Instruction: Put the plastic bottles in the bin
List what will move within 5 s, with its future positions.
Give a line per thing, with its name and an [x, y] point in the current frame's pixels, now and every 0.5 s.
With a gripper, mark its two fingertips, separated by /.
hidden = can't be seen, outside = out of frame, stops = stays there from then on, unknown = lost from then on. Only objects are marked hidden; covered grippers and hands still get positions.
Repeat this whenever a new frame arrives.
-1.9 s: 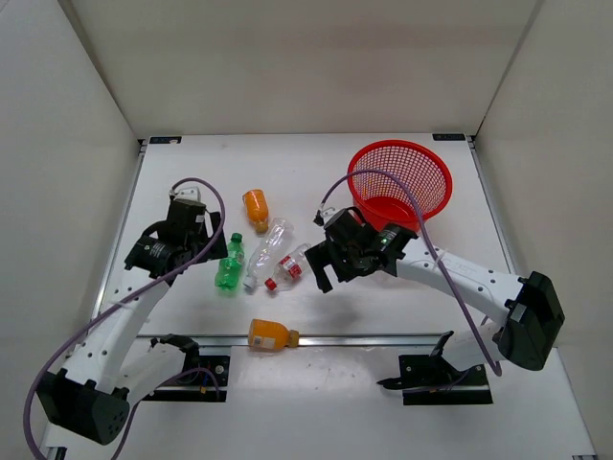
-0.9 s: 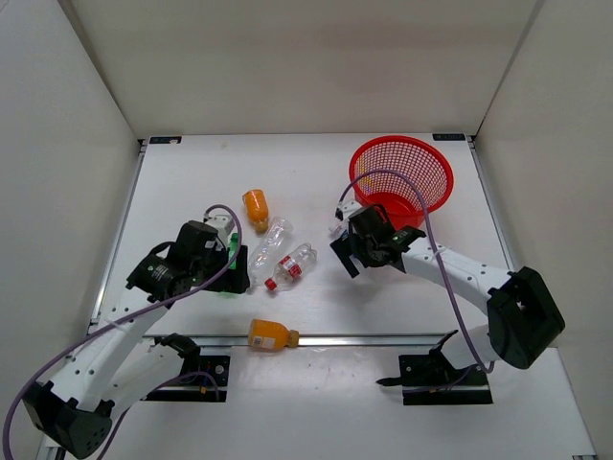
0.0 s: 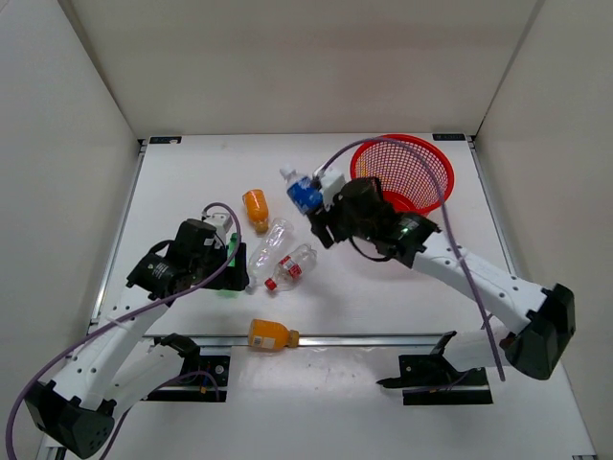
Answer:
clear bottle with blue label: [312, 202] [377, 173] [394, 203] stops
green bottle: [230, 264] [230, 264] [230, 264] [230, 264] [231, 261] [261, 171] [376, 152] [393, 170] [402, 178] stops
robot's left gripper: [216, 277]/[248, 280] [201, 273]/[233, 266] [198, 266]/[229, 256] [214, 262]/[243, 252] [220, 266]/[242, 258] [245, 174]/[271, 168] [376, 144]/[400, 144] [372, 158]/[403, 161] [216, 246]/[248, 240] [190, 288]/[222, 277] [186, 298]/[220, 292]
robot's right gripper: [315, 227]/[331, 213] [388, 164]/[413, 158] [402, 169]/[443, 164] [448, 223]/[490, 232] [473, 242]/[513, 262] [464, 261]/[499, 283] [447, 251]/[482, 270] [415, 258]/[450, 268] [338, 285]/[370, 275] [285, 257]/[319, 255] [288, 258]/[318, 266]

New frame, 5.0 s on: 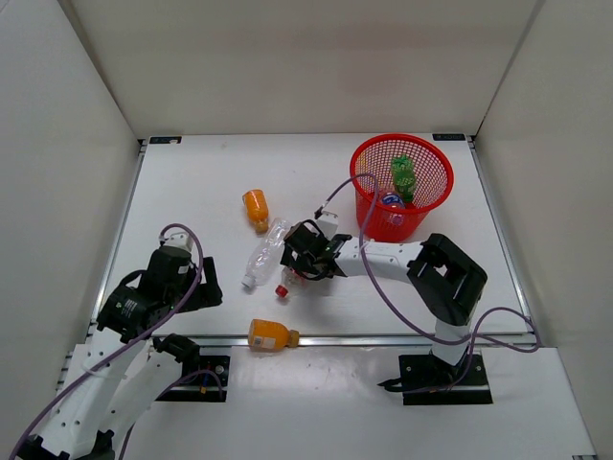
clear bottle with red label: [296, 267] [311, 259] [394, 154] [383, 172] [374, 184] stops
clear unlabelled bottle: [268, 252] [268, 252] [268, 252] [268, 252] [268, 252] [264, 252] [292, 222] [359, 149] [409, 169] [407, 181] [407, 181]
robot's left gripper: [186, 298]/[220, 292] [189, 295]/[223, 290] [218, 281]/[249, 276] [234, 272]/[263, 268] [239, 252]/[269, 253] [250, 253]/[277, 257] [270, 233]/[293, 238] [344, 113]/[367, 110] [385, 153]/[416, 152] [331, 173]/[364, 176] [194, 249]/[228, 242]
robot's right gripper: [289, 258]/[318, 267] [303, 249]/[324, 253] [385, 137]/[409, 142] [377, 147]/[413, 150] [454, 158]/[494, 172] [478, 239]/[513, 263] [470, 250]/[502, 275] [468, 252]/[498, 278] [458, 257]/[487, 281] [443, 246]/[478, 262] [357, 266]/[389, 244]

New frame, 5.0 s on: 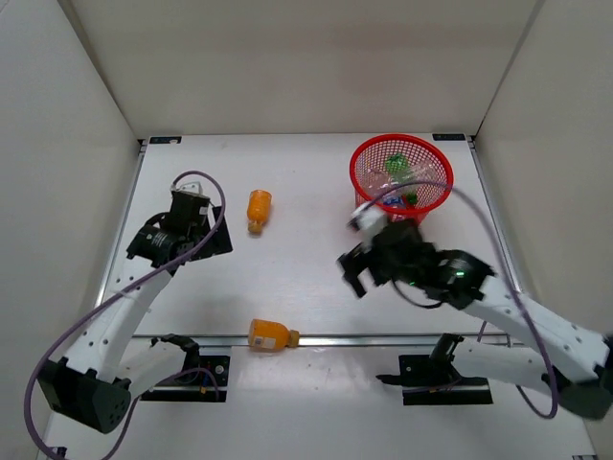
orange bottle with white label: [272, 335] [272, 335] [275, 331] [296, 293] [394, 175] [389, 194] [387, 197] stops
orange bottle: [258, 211] [258, 211] [258, 211] [258, 211] [258, 211] [258, 211] [258, 211] [273, 186] [349, 145] [398, 153] [415, 192]
robot's left gripper: [192, 251]/[226, 244] [177, 255]/[213, 246] [171, 262]/[207, 253] [175, 259]/[211, 251] [205, 238]/[238, 233] [231, 211]/[260, 209] [246, 205]/[273, 205] [258, 188]/[279, 186] [368, 88]/[386, 82] [391, 137]/[415, 131] [287, 180]/[319, 179]
robot's right gripper: [345, 276]/[374, 250] [275, 347]/[273, 307] [261, 347]/[263, 315] [265, 280]/[275, 258] [384, 148]/[406, 145] [379, 156]/[413, 155] [473, 175]/[511, 190] [466, 201]/[504, 217] [456, 217]/[493, 233] [455, 218]/[493, 234] [460, 225]/[500, 243]

